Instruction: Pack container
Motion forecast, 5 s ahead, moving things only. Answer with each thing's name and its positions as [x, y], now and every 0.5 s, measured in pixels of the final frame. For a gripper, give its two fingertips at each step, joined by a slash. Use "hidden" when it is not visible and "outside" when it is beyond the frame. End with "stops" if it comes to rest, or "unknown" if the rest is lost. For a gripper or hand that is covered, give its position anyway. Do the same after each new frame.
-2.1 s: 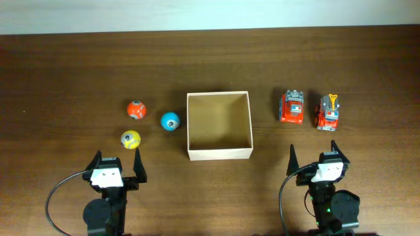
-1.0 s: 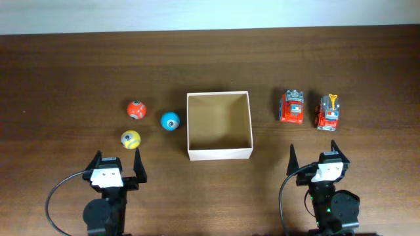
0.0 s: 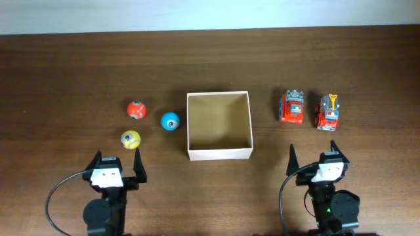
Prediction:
red toy fire truck with grey top: [291, 107] [291, 107] [291, 107] [291, 107] [291, 107] [291, 107] [291, 107] [292, 106] [290, 105] [290, 98] [290, 101]
robot's right gripper: [292, 145]/[327, 142] [289, 146]/[322, 143] [283, 88]/[318, 86] [276, 90]/[306, 90] [276, 97]/[305, 98] [277, 104]/[304, 108] [281, 105]/[300, 108] [279, 102]/[306, 101] [276, 106]/[297, 104] [279, 102]/[298, 101] [281, 98]/[300, 97]

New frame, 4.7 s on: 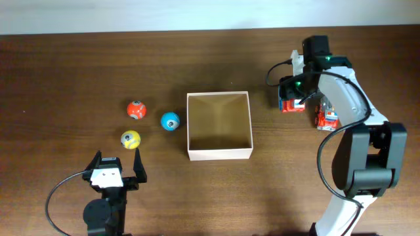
red toy fire truck with grey top: [291, 94] [290, 105] [289, 107] [289, 106] [290, 104] [291, 101] [292, 98] [268, 98] [238, 98] [214, 101] [210, 108]
robot's right gripper: [281, 94]/[300, 93] [280, 104]/[298, 102] [276, 107]/[296, 105] [275, 107]/[297, 105] [276, 108]/[296, 106] [278, 108]/[294, 107] [280, 105]/[297, 103] [268, 79]/[284, 79] [232, 82]/[241, 81] [202, 107]/[217, 100] [199, 108]/[217, 103]

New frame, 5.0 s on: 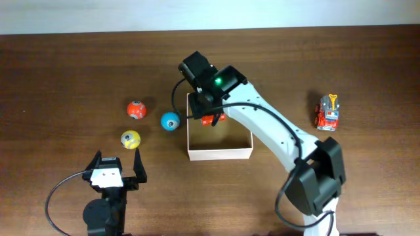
red toy fire truck with grey top: [210, 108] [206, 109] [201, 110] [201, 111] [201, 115] [201, 118] stops
robot's right gripper: [199, 108]/[217, 103] [196, 108]/[214, 106] [192, 110]/[210, 109] [190, 111]/[211, 110] [189, 111]/[212, 109] [195, 113]/[218, 110] [217, 96]/[241, 95] [299, 92]/[330, 92] [341, 94]/[372, 100] [321, 111]/[349, 115] [319, 109]/[346, 113]

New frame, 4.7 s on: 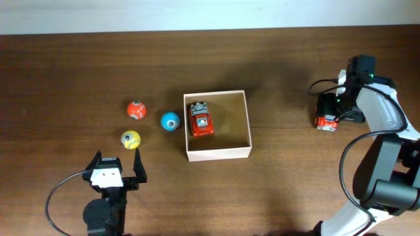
robot's right gripper: [319, 112]/[346, 117] [320, 106]/[346, 111] [318, 104]/[348, 109] [319, 102]/[349, 107] [318, 103]/[348, 108] [317, 102]/[347, 107] [318, 93]/[348, 98] [314, 102]/[343, 102] [317, 110]/[336, 109] [320, 109]/[333, 109] [320, 107]/[333, 107]

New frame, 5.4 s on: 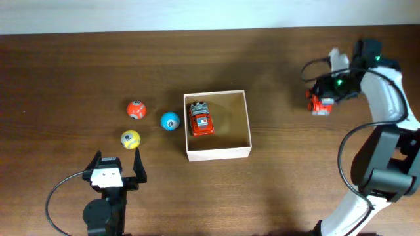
red toy fire truck with yellow ladder: [321, 97] [302, 73] [249, 77] [230, 98] [228, 107] [228, 112] [229, 115] [229, 117] stops
robot's right gripper: [313, 92]/[324, 92] [299, 63]/[306, 64] [247, 68]/[251, 67] [222, 95]/[231, 91] [219, 105]/[230, 101] [220, 107]/[232, 105] [223, 110]/[235, 109] [221, 107]/[239, 105] [216, 107]/[237, 104] [208, 106]/[224, 103] [211, 119]/[225, 115]

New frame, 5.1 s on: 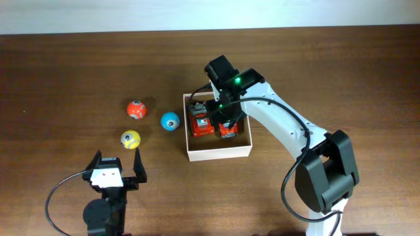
robot's right gripper: [211, 120]/[226, 117] [216, 130]/[231, 127] [204, 139]/[219, 135] [209, 138]/[224, 135] [209, 138]/[223, 135] [205, 130]/[219, 128] [205, 127]/[219, 125] [206, 126]/[222, 124] [205, 102]/[235, 98] [305, 70]/[339, 80] [369, 80]/[400, 100]

